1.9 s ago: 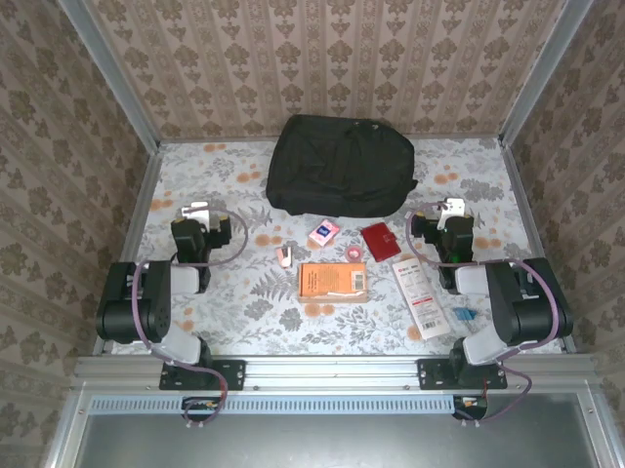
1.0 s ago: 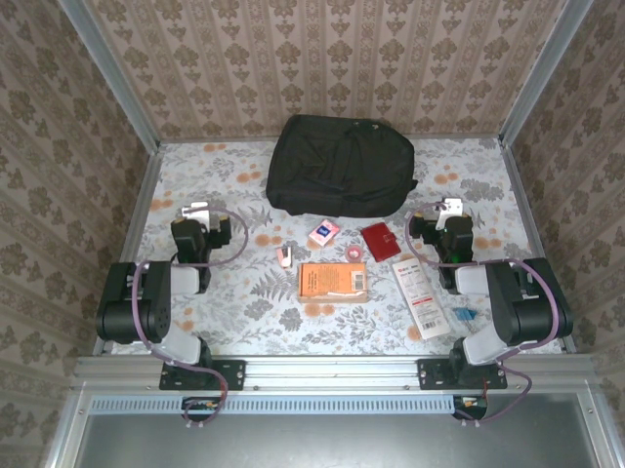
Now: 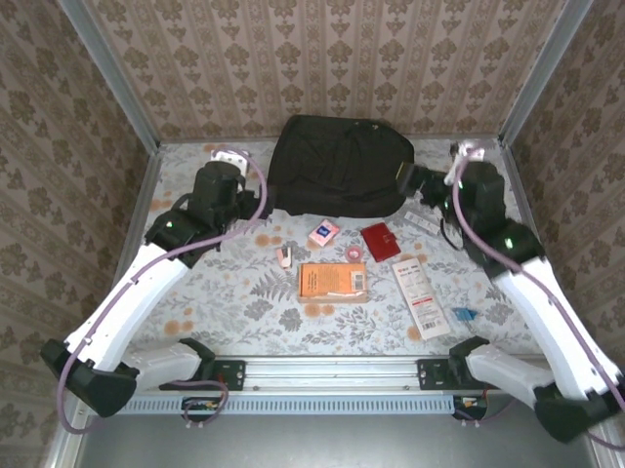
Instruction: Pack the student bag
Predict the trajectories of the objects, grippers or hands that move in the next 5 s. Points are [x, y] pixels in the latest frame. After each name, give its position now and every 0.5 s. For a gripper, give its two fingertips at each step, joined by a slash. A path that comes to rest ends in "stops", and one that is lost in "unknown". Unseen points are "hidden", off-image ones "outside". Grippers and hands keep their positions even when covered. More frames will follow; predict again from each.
black backpack: [340, 166] [340, 166] [321, 163] [302, 169] [282, 175] [270, 178] [268, 177] [245, 171] [206, 174] [193, 179] [197, 190]
pink tape roll: [353, 254] [353, 254] [353, 254] [353, 254] [353, 254] [353, 254] [353, 254] [353, 254] hidden hidden [367, 258]
robot's left gripper: [223, 183]/[265, 189] [226, 200]/[265, 199] [217, 205]/[255, 202] [210, 209]/[246, 198] [204, 211]/[240, 198] [290, 177]/[321, 183] [326, 196]/[335, 200] [313, 191]/[313, 191] [246, 190]/[246, 190] [228, 192]/[228, 192] [250, 204]/[250, 204]
robot's right gripper: [406, 168]/[445, 176] [400, 167]/[421, 180] [379, 173]/[384, 176] [316, 187]/[319, 189] [277, 207]/[282, 208] [360, 155]/[374, 165] [369, 187]/[381, 196] [336, 200]/[348, 205] [270, 253]/[283, 255] [259, 267]/[273, 268] [318, 236]/[331, 239]

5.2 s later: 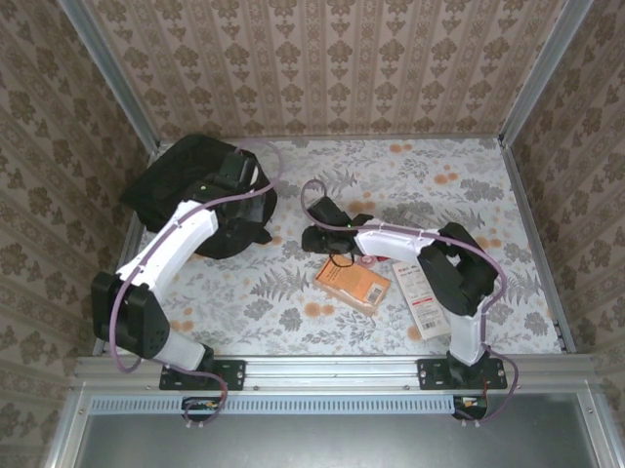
black backpack: [200, 195] [202, 198] [231, 214] [245, 235] [262, 251] [267, 254] [269, 252] [272, 246] [274, 242] [276, 238] [276, 237]
small pink and white stapler: hidden [320, 221] [322, 221] [323, 221] [328, 220] [329, 220] [331, 220] [334, 219] [337, 218] stops
pink tape roll: [367, 258] hidden hidden hidden hidden hidden [426, 230] [426, 230] [426, 230] [426, 230] hidden
red wallet: [380, 241] [385, 240] [417, 215] [421, 212] stops
orange book: [352, 284] [353, 284] [396, 266] [401, 263] stops
flat white package with barcode: [421, 298] [421, 298] [436, 304] stops
small slim white box: [423, 222] [423, 222] [450, 207] [456, 205] stops
robot's left gripper: [250, 208]/[250, 208] [252, 211]/[252, 211] [286, 236]/[286, 236] [302, 277]/[302, 277] [327, 304]/[327, 304] [272, 257]/[297, 272] [176, 300]/[204, 278] [189, 260]/[211, 238] [245, 212]/[269, 200] [317, 234]/[329, 218] [325, 246]/[334, 230]
robot's right gripper: [308, 243]/[322, 244] [302, 298]/[316, 294] [349, 253]/[364, 255] [357, 228]/[374, 231] [372, 224]/[389, 229] [340, 209]/[361, 214] [312, 204]/[334, 209] [313, 217]/[334, 221] [340, 206]/[360, 215] [349, 203]/[366, 215] [348, 208]/[361, 220]

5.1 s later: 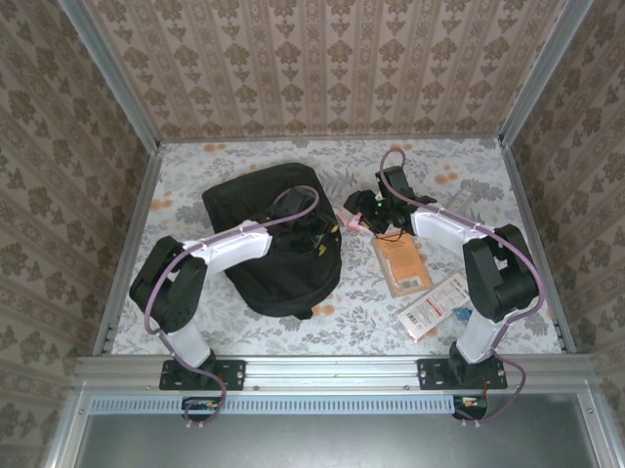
black backpack: [276, 237] [276, 237] [277, 235] [264, 234] [251, 239] [248, 241] [250, 232] [259, 218] stops
robot's left gripper: [325, 246]/[334, 230] [329, 236]/[332, 230] [327, 228]/[327, 228] [315, 223]/[315, 223] [301, 229]/[302, 229] [300, 237]/[300, 237] [292, 249]/[292, 249] [278, 262]/[278, 262] [273, 255]/[285, 242] [283, 256]/[290, 240] [290, 249]/[294, 240]
robot's right gripper: [347, 208]/[360, 220] [346, 214]/[355, 224] [346, 215]/[355, 224] [336, 217]/[352, 226] [303, 206]/[321, 214] [297, 224]/[302, 226] [302, 216]/[304, 217] [311, 203]/[313, 204] [311, 208]/[313, 209] stops

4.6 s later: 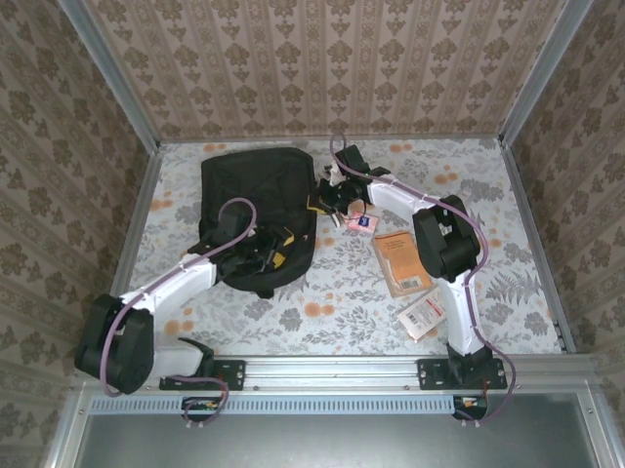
black backpack: [258, 217] [256, 218] [255, 219] [258, 219] [260, 218] [260, 218] [264, 217] [270, 214] [272, 212] stops
robot's left gripper: [285, 255]/[292, 240] [290, 247]/[294, 239] [292, 238]/[292, 238] [286, 243]/[286, 243] [277, 260]/[277, 260] [266, 265]/[266, 265] [286, 259]/[287, 259] [300, 247]/[300, 247] [303, 245]/[303, 244] [310, 246]/[310, 246] [309, 245]/[309, 245]
robot's right gripper: [308, 208]/[310, 209] [307, 209]/[309, 210] [306, 210]/[308, 211] [306, 210]/[308, 211] [313, 207]/[315, 208] [309, 197]/[325, 202] [320, 227]/[335, 235] [312, 231]/[323, 237] [315, 237]/[327, 242] [323, 238]/[329, 240] [329, 234]/[330, 234]

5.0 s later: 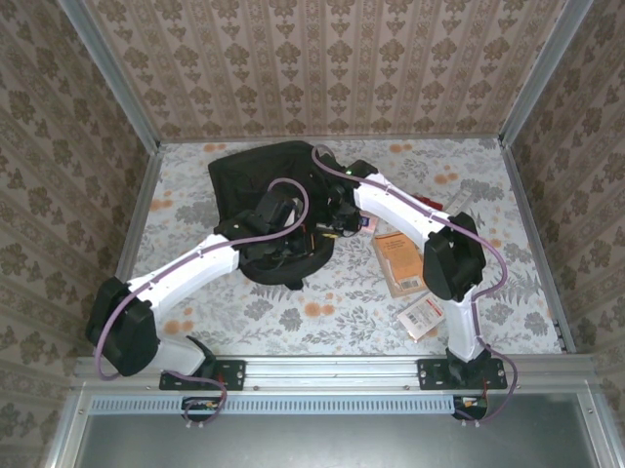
black backpack: [274, 210] [277, 210] [280, 210] [284, 211] [286, 211] [287, 211] [287, 210] [283, 209] [284, 206] [287, 205] [291, 206]
robot's left gripper: [309, 245]/[309, 245] [286, 252]/[286, 252] [252, 257]/[252, 257] [274, 261]/[275, 261] [300, 256]/[300, 256] [297, 254]/[297, 253] [288, 257]/[288, 257] [261, 251]/[261, 251] [259, 241]/[259, 241] [303, 242]/[303, 242] [308, 237]/[308, 237]
robot's right gripper: [329, 234]/[330, 234] [337, 232]/[337, 232] [339, 229]/[340, 229] [331, 224]/[351, 230] [320, 250]/[336, 260] [327, 254]/[336, 260] [336, 258]/[337, 258] [334, 255]/[334, 256] [327, 246]/[330, 247] [328, 232]/[347, 236] [336, 240]/[353, 256]

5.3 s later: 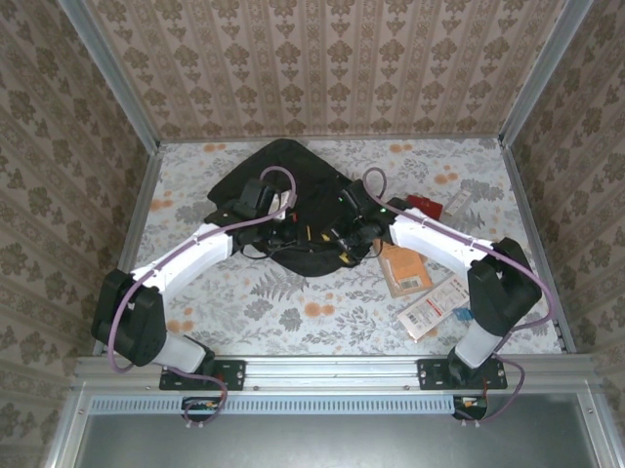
robot's left gripper: [308, 238]/[308, 238] [295, 241]/[295, 241] [268, 244]/[268, 244] [246, 244]/[246, 244] [229, 249]/[241, 244] [250, 224]/[269, 224] [249, 224]/[268, 222] [240, 232]/[257, 229] [241, 233]/[258, 230] [242, 232]/[260, 230] [270, 212]/[305, 219]
robot's right gripper: [327, 240]/[340, 255] [331, 252]/[331, 253] [330, 254]/[330, 254] [330, 254]/[331, 255] [331, 235]/[352, 247] [321, 200]/[342, 204] [321, 205]/[342, 203] [332, 210]/[351, 204] [333, 218]/[352, 211] [337, 212]/[338, 212] [334, 199]/[334, 199]

